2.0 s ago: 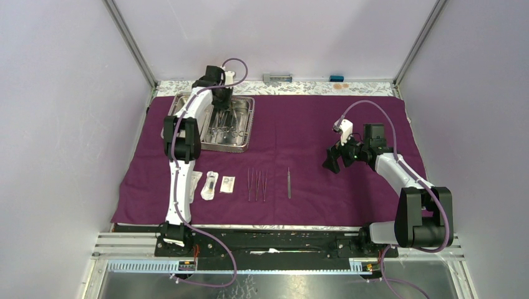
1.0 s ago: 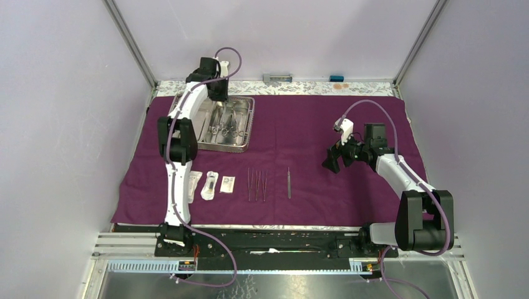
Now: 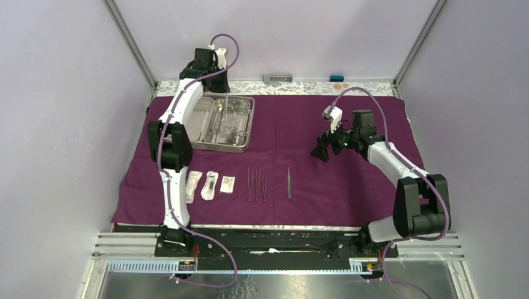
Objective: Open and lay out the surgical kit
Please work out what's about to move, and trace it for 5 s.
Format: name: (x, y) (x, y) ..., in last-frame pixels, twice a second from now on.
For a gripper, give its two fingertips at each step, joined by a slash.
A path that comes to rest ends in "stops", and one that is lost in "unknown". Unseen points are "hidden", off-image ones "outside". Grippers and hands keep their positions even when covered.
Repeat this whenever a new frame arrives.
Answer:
long steel ring-handled forceps: (226, 115) (229, 113) (243, 113) (287, 144) (319, 173) (325, 179) (328, 179) stops
robot's left gripper: (228, 90)/(228, 90) (231, 90)/(231, 90) (245, 87)/(245, 87) (292, 111)/(292, 111) (323, 153)/(323, 153) (328, 153)/(328, 153) (328, 158)/(328, 158) (330, 157)/(330, 157) (330, 159)/(330, 159) (330, 159)/(331, 159) (325, 160)/(331, 160)
robot's right gripper: (310, 154)/(322, 141) (306, 146)/(318, 134) (306, 139)/(321, 130) (338, 130)/(359, 127) (358, 144)/(382, 146) (360, 148)/(384, 150) (360, 148)/(383, 150) (359, 149)/(382, 151) (357, 149)/(381, 151) stops

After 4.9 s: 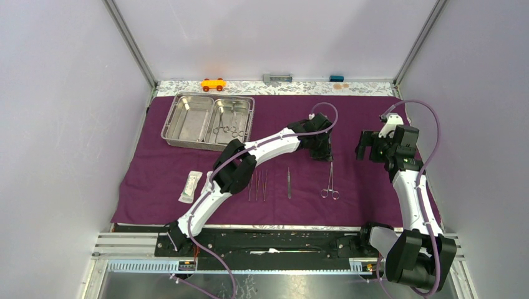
robot's left gripper: (327, 160)/(332, 159) (300, 138)/(315, 138) (259, 112)/(276, 116) (250, 104)/(266, 108) (249, 105)/(266, 108) (248, 105)/(265, 109) (237, 101)/(255, 103) (215, 101)/(230, 102) (224, 105)/(233, 106) (227, 108)/(233, 109) (229, 107)/(233, 107)
robot's right gripper: (356, 149)/(379, 151) (335, 159)/(353, 156) (325, 165)/(335, 162) (325, 164)/(333, 162) (327, 166)/(333, 164) (328, 166)/(331, 165) (327, 165)/(333, 163) (327, 150)/(337, 146) stops

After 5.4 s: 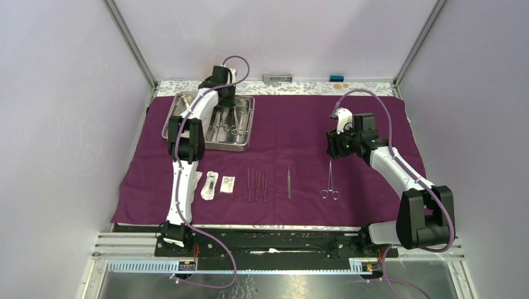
steel surgical scissors: (231, 121) (227, 119) (226, 110) (233, 114) (269, 132) (280, 139) (284, 143) (289, 144) (311, 151) (337, 164) (345, 175)
robot's left gripper: (232, 106)/(233, 106) (231, 105)/(231, 105) (227, 85)/(227, 85) (231, 93)/(231, 93) (273, 109)/(273, 109) (286, 120)/(286, 120) (288, 122)/(288, 122) (290, 123)/(290, 123) (280, 116)/(295, 118) (272, 110)/(290, 115) (270, 113)/(290, 117)
robot's right gripper: (327, 152)/(337, 147) (326, 152)/(337, 147) (325, 152)/(335, 147) (317, 146)/(326, 141) (291, 134)/(299, 129) (284, 135)/(289, 133) (283, 137)/(285, 136) (284, 137)/(284, 137) (313, 144)/(313, 144) (336, 160)/(336, 160) (341, 174)/(341, 174)

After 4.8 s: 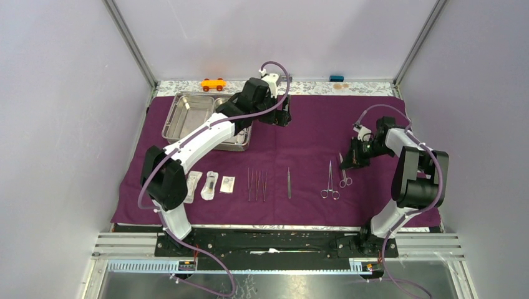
steel surgical scissors: (344, 172) (346, 178) (346, 179) (347, 180) (346, 182) stops
robot's right gripper: (340, 169)/(340, 169) (343, 176)/(343, 176) (343, 176)/(343, 176) (344, 178)/(345, 178) (343, 178)/(345, 179) (343, 179)/(345, 179) (344, 179)/(346, 180) (337, 165)/(342, 166) (336, 160)/(340, 159) (336, 163)/(340, 163) (338, 164)/(341, 163)

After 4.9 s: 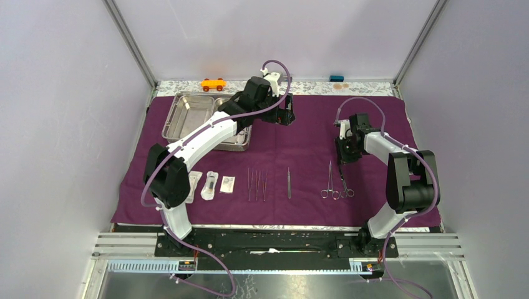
robot's left gripper: (273, 114)/(293, 118) (274, 114)/(293, 118) (274, 114)/(293, 118) (273, 114)/(293, 117) (273, 114)/(293, 117) (272, 114)/(292, 118) (244, 105)/(265, 108) (220, 105)/(234, 107) (228, 107)/(239, 108) (232, 107)/(238, 107) (236, 107)/(237, 107)
robot's right gripper: (338, 164)/(341, 163) (337, 164)/(341, 163) (336, 164)/(340, 163) (338, 165)/(341, 164) (340, 164)/(343, 164) (342, 163)/(345, 162) (336, 154)/(342, 152) (331, 144)/(337, 142) stops

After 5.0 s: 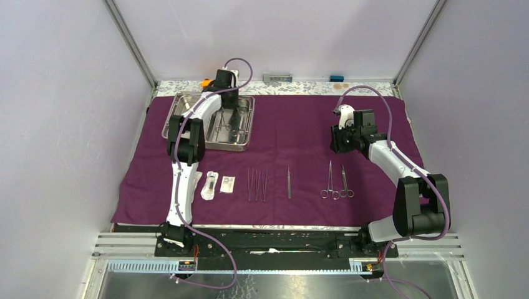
robot's left gripper: (237, 107)/(237, 107) (237, 106)/(237, 106) (234, 108)/(239, 108) (234, 110)/(238, 110) (237, 110)/(238, 110) (238, 109)/(238, 109) (237, 103)/(237, 103) (233, 96)/(233, 96) (234, 101)/(234, 101) (235, 106)/(235, 106) (235, 108)/(237, 108)

